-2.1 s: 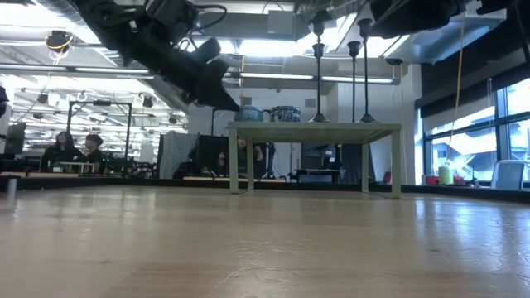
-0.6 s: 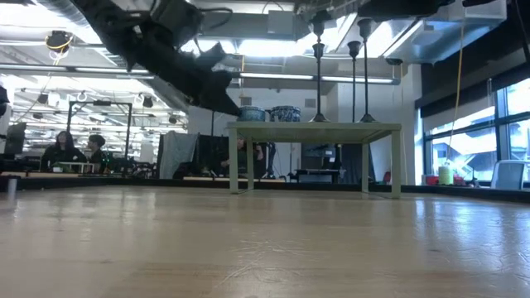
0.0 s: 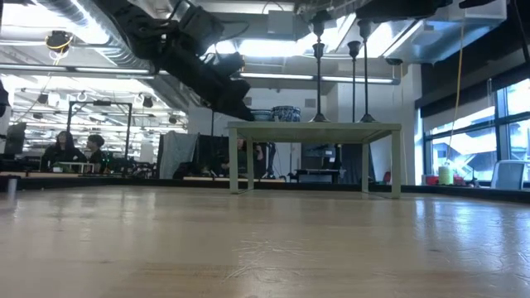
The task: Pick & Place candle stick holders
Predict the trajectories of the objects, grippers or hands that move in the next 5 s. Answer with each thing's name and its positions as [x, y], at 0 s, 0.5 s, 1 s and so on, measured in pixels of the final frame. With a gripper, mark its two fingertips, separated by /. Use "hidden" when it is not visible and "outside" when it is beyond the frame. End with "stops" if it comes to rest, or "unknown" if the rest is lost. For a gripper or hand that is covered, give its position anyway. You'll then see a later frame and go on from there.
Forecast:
robot's left gripper: [253, 120]/[253, 120] [261, 114]/[261, 114] [254, 116]/[254, 116] [264, 108]/[264, 108] [265, 119]/[265, 119] [258, 125]/[258, 125] [267, 106]/[267, 106] [252, 15]/[252, 15] [261, 17]/[261, 16] [267, 36]/[266, 31] [266, 38]/[265, 32]
robot's right gripper: [359, 15]/[359, 15] [359, 15]/[359, 15] [359, 15]/[359, 15] [359, 15]/[359, 15] [359, 15]/[359, 15] [359, 15]/[359, 15] outside [322, 29]/[322, 29] [306, 11]/[306, 12] [300, 8]/[299, 9] [308, 33]/[308, 34]

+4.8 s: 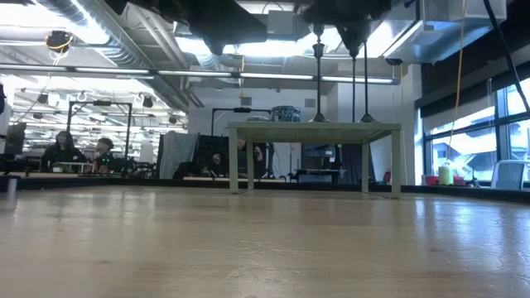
robot's right gripper: [305, 18]/[305, 19] [311, 42]/[311, 43] [309, 37]/[309, 38] [311, 40]/[311, 40] [315, 46]/[314, 48] [341, 50]/[329, 62] [489, 101]/[450, 126] outside outside outside outside

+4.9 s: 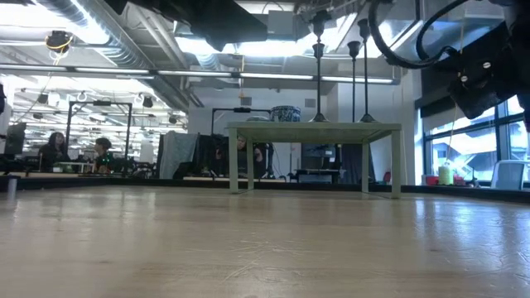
pink patterned round tin: hidden [510, 171] [340, 78] [302, 77] [298, 79] [303, 85] [295, 81] [290, 81] stops
robot's left gripper: [266, 37]/[265, 32] [268, 23]/[266, 15] [264, 11]/outside [254, 64]/[256, 43] [275, 72]/[281, 42] [273, 82]/[281, 55] [273, 83]/[281, 56] [273, 83]/[281, 56] [272, 86]/[282, 55] [277, 94]/[288, 64] [278, 90]/[286, 68]
robot's right gripper: outside outside/[526, 180] [347, 66]/[346, 89] [308, 71]/[308, 76] [299, 77]/[300, 75] [306, 83]/[306, 80] [294, 73]/[296, 72] [291, 77]/[293, 77] [289, 81]/[292, 80] stops

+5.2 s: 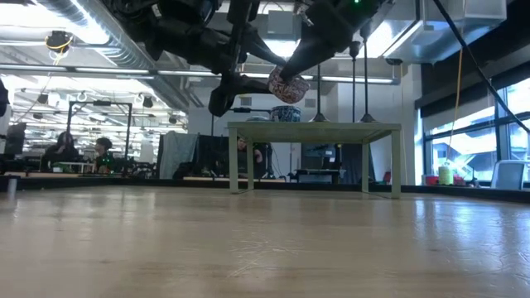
pink patterned round tin: [288, 84] [287, 86] [272, 64] [254, 96] [253, 110] [252, 112] [250, 113] [252, 112] stops
robot's left gripper: [279, 90]/[286, 67] [277, 92]/[285, 71] [267, 69]/[272, 47] [242, 100]/[250, 85] [245, 111]/[254, 97] [242, 116]/[252, 99] [239, 119]/[249, 104] [242, 115]/[251, 98] [236, 122]/[246, 107] [231, 127]/[242, 114] [238, 121]/[247, 109]
robot's right gripper: [282, 77]/[287, 75] [300, 64]/[305, 60] [318, 49]/[323, 51] [313, 46]/[320, 49] stops

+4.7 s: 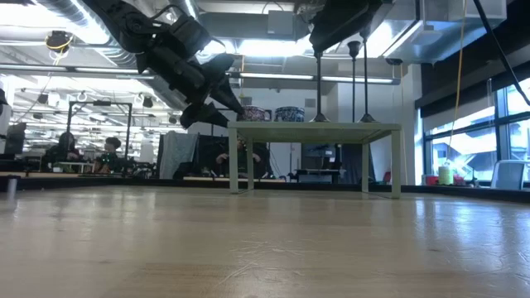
robot's left gripper: [232, 126]/[242, 113] [236, 123]/[245, 111] [218, 62]/[221, 49] [177, 35]/[178, 33] [161, 30]/[161, 30] [131, 4]/[131, 4] [132, 13]/[132, 13] [136, 22]/[136, 22] [135, 22]/[135, 22] [146, 53]/[146, 53] [150, 57]/[150, 57]
robot's right gripper: [313, 43]/[318, 50] [313, 43]/[318, 50] [314, 38]/[321, 45] [359, 16]/[359, 16] [374, 6]/[374, 7] outside outside outside [500, 2]/[497, 3] [497, 20]/[494, 21] [492, 34]/[489, 34]

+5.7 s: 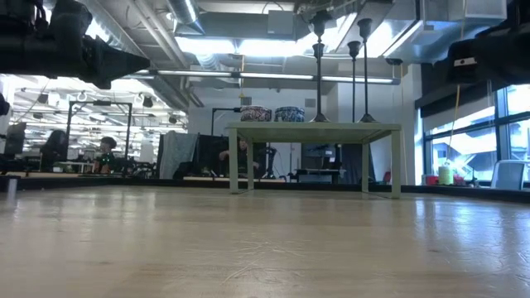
robot's right gripper: [474, 46]/[472, 47] [447, 67]/[446, 68] stops

